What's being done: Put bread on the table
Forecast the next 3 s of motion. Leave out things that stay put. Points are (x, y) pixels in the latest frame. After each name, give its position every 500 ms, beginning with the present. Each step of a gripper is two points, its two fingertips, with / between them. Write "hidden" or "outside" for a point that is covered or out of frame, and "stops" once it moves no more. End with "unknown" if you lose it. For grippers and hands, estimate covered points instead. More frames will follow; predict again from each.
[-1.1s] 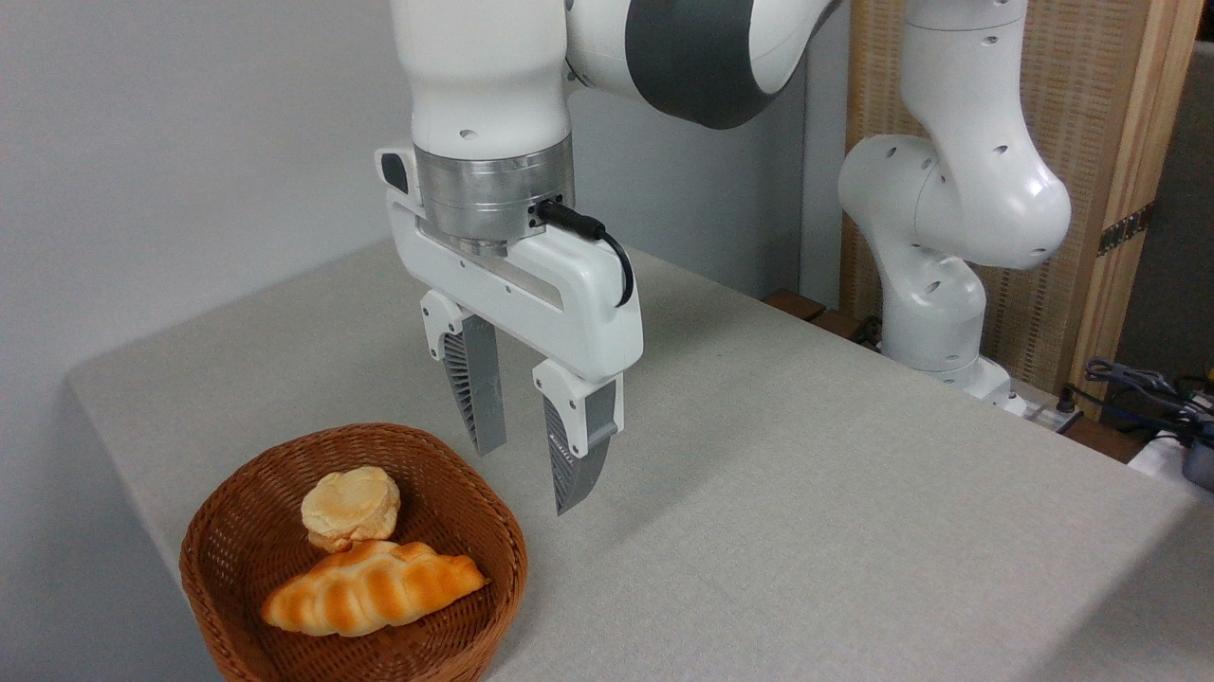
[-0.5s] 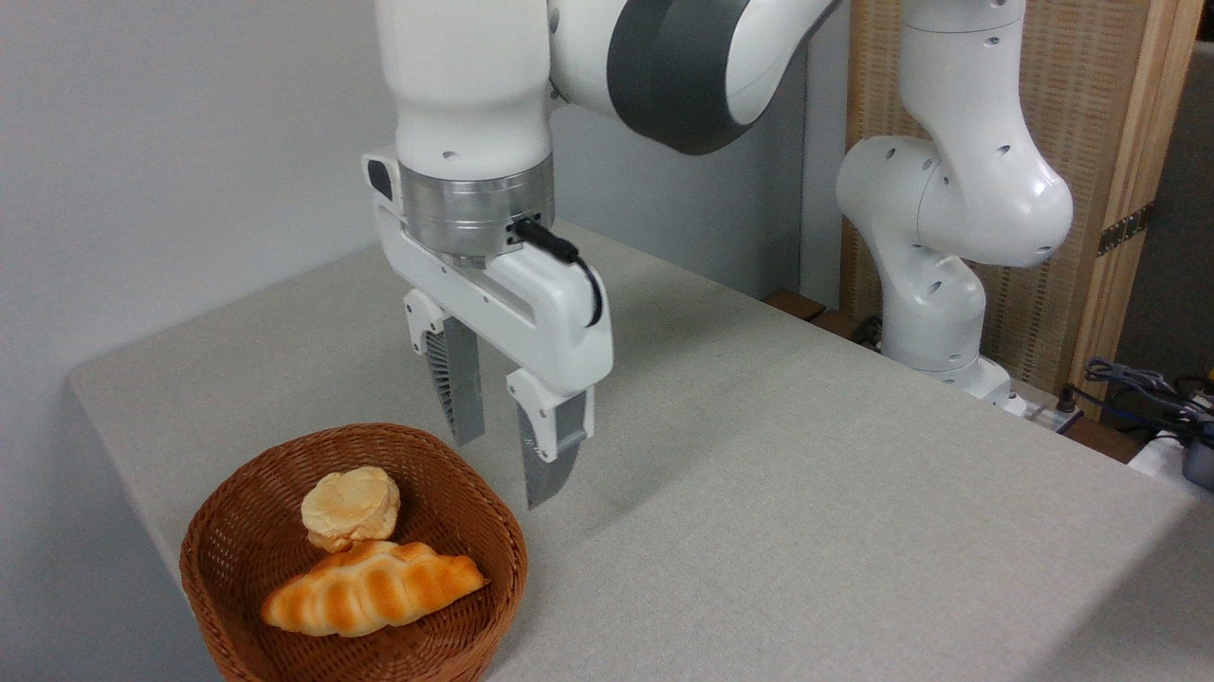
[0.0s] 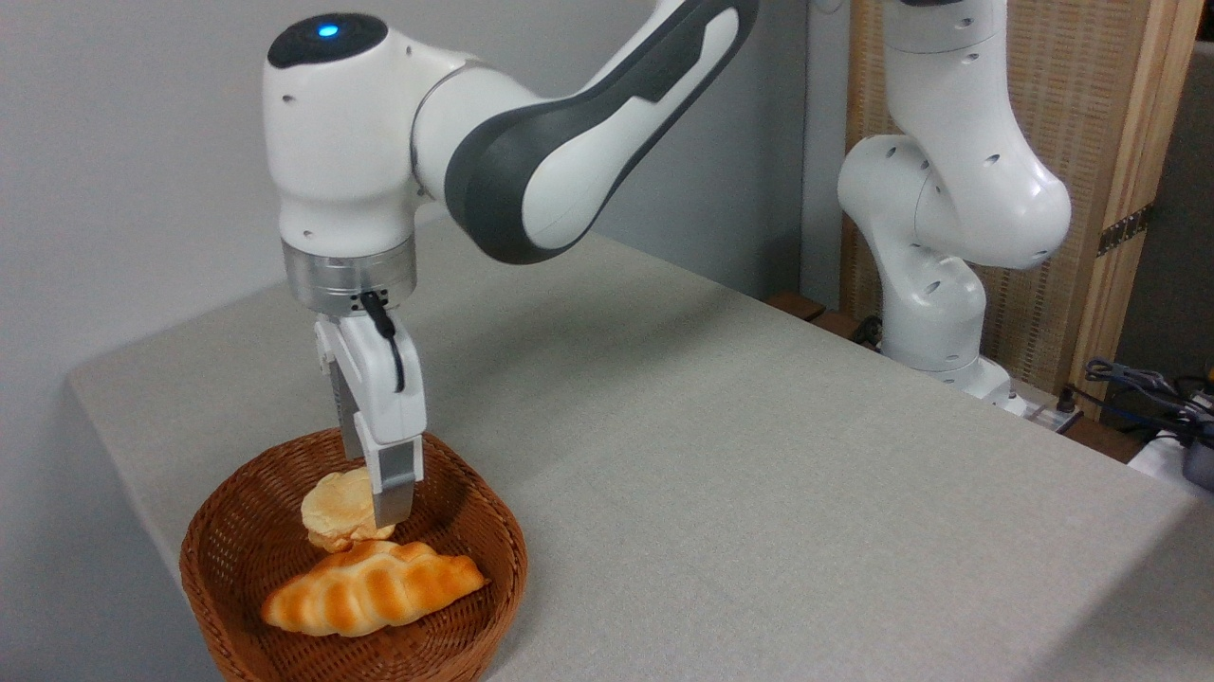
small round bread roll: (351, 510) (350, 511) (347, 511) (365, 486) (483, 400) (525, 402) (525, 402)
robot gripper: (355, 457)/(389, 525) (360, 473)/(386, 531) (362, 485)/(379, 531) (376, 456)/(391, 488) (487, 370)/(511, 396) (526, 372)/(555, 400) (524, 369)/(558, 404)

